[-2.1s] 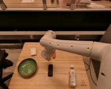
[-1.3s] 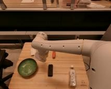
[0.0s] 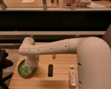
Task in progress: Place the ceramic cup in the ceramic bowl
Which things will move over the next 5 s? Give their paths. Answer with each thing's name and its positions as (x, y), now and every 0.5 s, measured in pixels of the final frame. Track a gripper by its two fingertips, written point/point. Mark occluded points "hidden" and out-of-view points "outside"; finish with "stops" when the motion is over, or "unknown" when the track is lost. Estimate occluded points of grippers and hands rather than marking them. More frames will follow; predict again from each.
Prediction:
robot's right gripper: (38, 62)/(37, 62) (38, 62)/(36, 63) (38, 62)/(36, 63) (38, 62)/(36, 63) (38, 62)/(36, 63) (38, 62)/(36, 63) (38, 62)/(36, 63) (39, 62)/(36, 63) (39, 62)/(36, 63) (39, 62)/(36, 63) (40, 62)/(35, 63)

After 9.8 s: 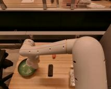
robot's right gripper: (40, 62)/(36, 64) (41, 62)/(35, 64) (41, 62)/(35, 64) (41, 62)/(36, 64) (42, 61)/(35, 64) (42, 61)/(35, 64) (41, 61)/(36, 63) (40, 61)/(37, 63) stops

